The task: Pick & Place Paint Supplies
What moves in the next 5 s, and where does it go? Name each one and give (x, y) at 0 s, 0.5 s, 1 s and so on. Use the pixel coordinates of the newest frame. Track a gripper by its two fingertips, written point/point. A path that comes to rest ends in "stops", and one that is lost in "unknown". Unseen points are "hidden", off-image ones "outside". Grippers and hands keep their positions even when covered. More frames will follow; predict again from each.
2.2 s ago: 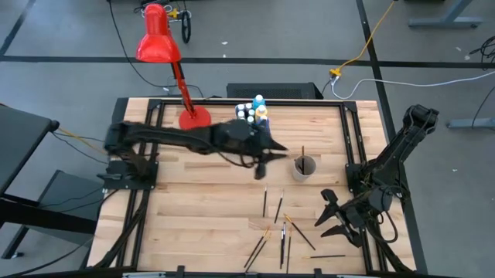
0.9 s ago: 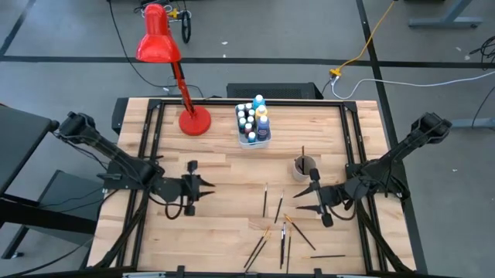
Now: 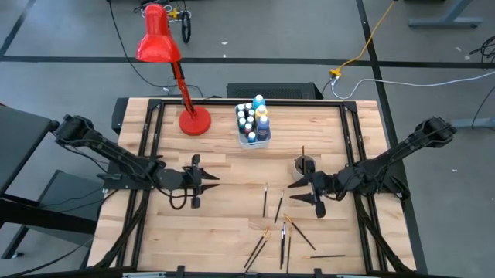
robot's left gripper: (220, 180)/(220, 185) (221, 173)/(221, 178) (221, 175)/(221, 180) (220, 167)/(221, 172) (221, 168)/(221, 173) (222, 168)/(222, 173) stops
robot's right gripper: (290, 197)/(288, 187) (282, 207)/(281, 197) (287, 223)/(285, 214) (295, 218)/(295, 210) (295, 217)/(296, 209) (297, 214)/(299, 206) (297, 216)/(299, 208) (297, 216)/(298, 208) (296, 217)/(297, 209) (292, 220)/(293, 212) (288, 224)/(289, 216)

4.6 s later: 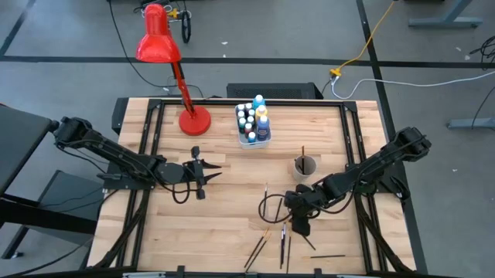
black paintbrush with orange tip: (300, 232) (300, 232) (300, 232) (300, 232) (302, 232) (304, 232) (303, 189) (310, 154) (308, 159) stops
robot's right gripper: (289, 222)/(290, 214) (286, 222)/(287, 214) (289, 217)/(291, 209) (284, 219)/(286, 211) (288, 212)/(288, 211) (286, 213)/(286, 213) (289, 163)/(289, 163) (312, 136)/(312, 136) (307, 144)/(308, 144) (302, 147)/(307, 141) (292, 157)/(298, 149)

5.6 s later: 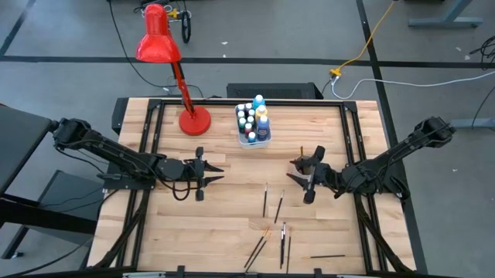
robot's right gripper: (287, 174)/(290, 162) (285, 185)/(286, 173) (281, 194)/(281, 182) (281, 197)/(280, 184) (281, 198)/(279, 185) (281, 198)/(279, 185) (281, 210)/(278, 198) (276, 229)/(271, 218) (275, 227)/(270, 216) (269, 238)/(264, 229) (265, 237)/(263, 232)

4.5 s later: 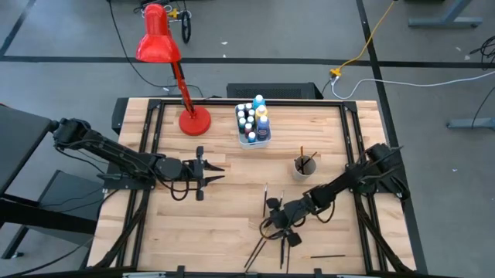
black paintbrush with orange tip: (307, 162) (307, 162) (307, 162) (307, 162) hidden hidden (309, 161) hidden hidden (319, 155) (319, 154)
black paintbrush with orange bristles: (257, 247) (256, 246) (252, 242) (264, 216) (278, 176) (296, 159) (308, 160) (309, 156) (311, 159) (319, 163) (325, 163)
thin black paintbrush: (258, 253) (258, 251) (253, 243) (256, 242) stops
gray cup: (304, 168) (304, 168) (304, 168) (304, 168) (304, 168) (305, 167) (310, 165) (316, 162) stops
flat paintbrush with brown bristles: (302, 160) (302, 160) (302, 160) (302, 160) (302, 160) (303, 160) (307, 158) (313, 155) stops
robot's right gripper: (269, 238)/(264, 229) (265, 237)/(263, 232) (265, 235)/(265, 235) (273, 217)/(273, 217) (292, 168)/(292, 168) (305, 160)/(305, 160) (322, 156)/(321, 156) (322, 149)/(322, 149) (326, 156)/(326, 156) (336, 163)/(336, 163) (346, 166)/(346, 166)

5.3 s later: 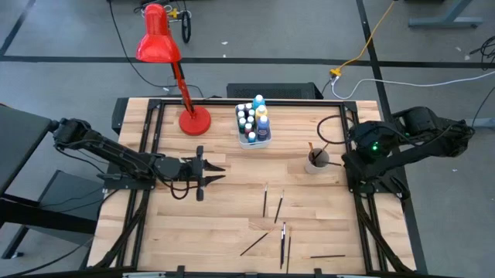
robot's left gripper: (225, 171)/(226, 176) (225, 171)/(226, 176) (226, 170)/(226, 176) (226, 170)/(226, 176) (226, 170)/(226, 176) (225, 165)/(226, 170) (224, 159)/(226, 164) (224, 149)/(225, 154) (222, 135)/(224, 139) stops
robot's right gripper: (345, 166)/(345, 166) (348, 186)/(348, 186) (340, 165)/(341, 165) (339, 163)/(340, 163) (331, 165)/(337, 162) (292, 170)/(292, 165) (287, 222)/(285, 216) (300, 250)/(299, 244) (302, 265)/(302, 259) (308, 258)/(308, 252) (304, 262)/(304, 258)

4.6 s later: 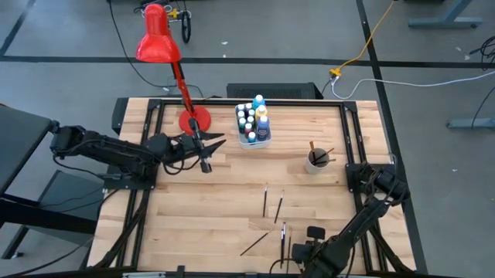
black paintbrush with gold tip: hidden hidden hidden hidden hidden hidden hidden (309, 176) (314, 156) hidden hidden
robot's left gripper: (225, 135)/(227, 140) (225, 135)/(227, 140) (225, 135)/(226, 140) (224, 134)/(226, 139) (224, 133)/(226, 139) (224, 133)/(226, 139) (224, 134)/(226, 139) (224, 133)/(226, 139) (226, 139)/(227, 145) (227, 142)/(228, 148) (236, 153)/(236, 158)
robot's right gripper: (307, 258)/(308, 252) (304, 261)/(304, 257) (312, 252)/(312, 248) (312, 252)/(313, 248) (311, 251)/(313, 248) (306, 240)/(306, 240) (306, 223)/(306, 223) (303, 157)/(303, 157) (314, 138)/(314, 138) (311, 149)/(313, 148) (298, 156)/(302, 149)

